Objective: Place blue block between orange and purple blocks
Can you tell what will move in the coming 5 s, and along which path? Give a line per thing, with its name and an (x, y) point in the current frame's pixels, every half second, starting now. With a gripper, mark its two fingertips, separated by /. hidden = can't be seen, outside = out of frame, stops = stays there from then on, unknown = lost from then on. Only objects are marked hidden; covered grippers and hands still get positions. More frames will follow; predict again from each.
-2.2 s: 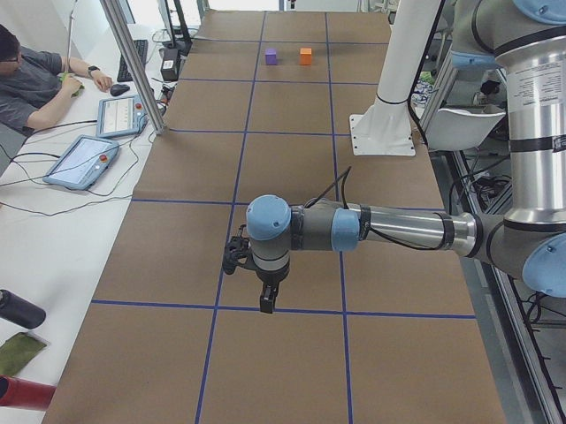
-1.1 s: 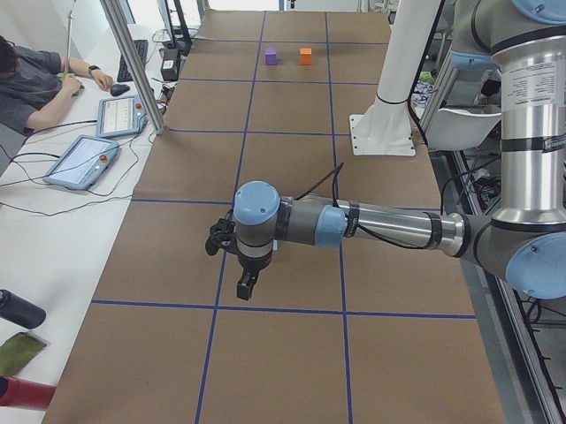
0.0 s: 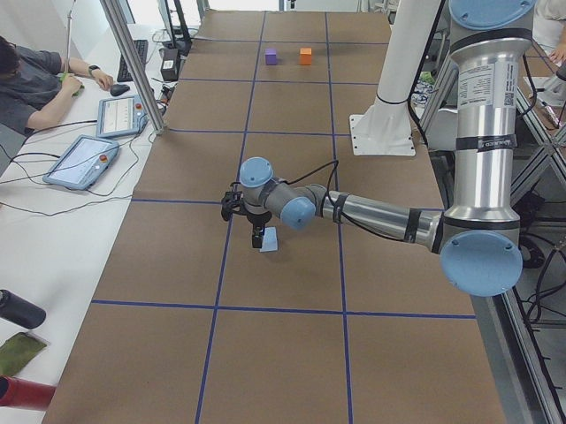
light blue block: (269, 239) (269, 239) (269, 239) (267, 235) (266, 212) (268, 171) (271, 130) stops
robot's left gripper: (258, 246)/(262, 222) (266, 241)/(267, 220) (267, 250)/(269, 229) (267, 250)/(269, 232) (260, 224)/(262, 212) (254, 175)/(257, 164) (271, 139)/(272, 130) (274, 132)/(275, 124) (274, 131)/(276, 119) (269, 116)/(272, 103) (251, 146)/(261, 131)
robot's right gripper: (293, 11)/(291, 4) (293, 11)/(291, 4) (293, 11)/(291, 4) (293, 11)/(291, 4) (293, 11)/(291, 4) (292, 11)/(289, 4) (291, 12)/(289, 5) (291, 12)/(289, 5) (291, 12)/(289, 5) (289, 13)/(286, 6) (278, 26)/(277, 20)

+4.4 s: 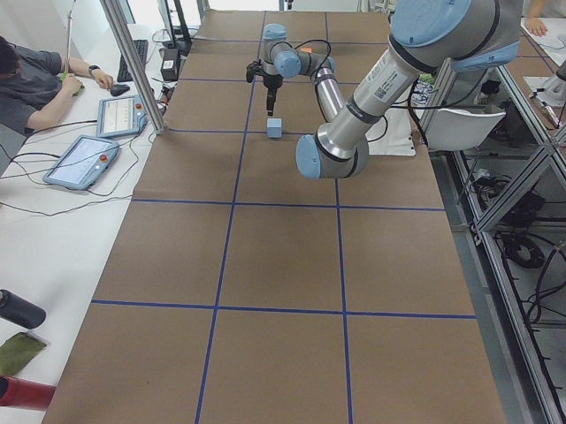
light blue block: (274, 128) (274, 128) (274, 128) (274, 128) (274, 128) (274, 128) (274, 124) (272, 107) (270, 88) (276, 53) (284, 44)
robot's left gripper: (270, 117)/(273, 104) (258, 136)/(265, 122) (230, 191)/(244, 172) (224, 270)/(241, 242) (240, 304)/(256, 275) (241, 305)/(257, 275) (241, 305)/(257, 275) (242, 306)/(258, 276) (249, 310)/(261, 279) stops
robot's right gripper: (290, 12)/(288, 5) (280, 22)/(279, 15) (274, 48)/(275, 42) (282, 89)/(284, 80) (275, 119)/(277, 107) (275, 133)/(276, 120) (276, 138)/(276, 126) (276, 134)/(276, 127) (272, 95)/(272, 89) (277, 61)/(278, 55) (287, 50)/(287, 45)

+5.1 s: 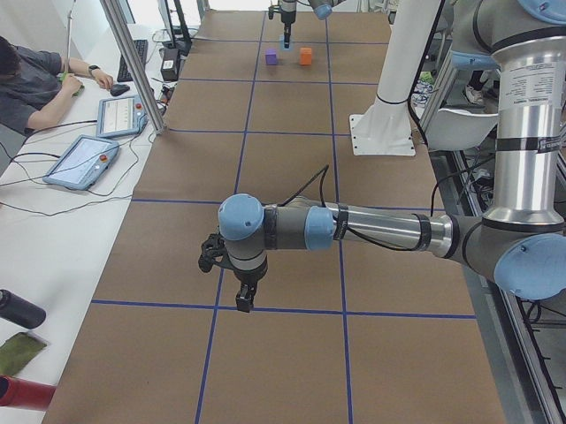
light blue block: (286, 42) (287, 50) (288, 57) stops
robot's right gripper: (287, 50)/(288, 45) (287, 59)/(288, 54) (289, 63)/(290, 57) (290, 61)/(289, 53) (287, 42)/(286, 34) (293, 13)/(290, 5) stops

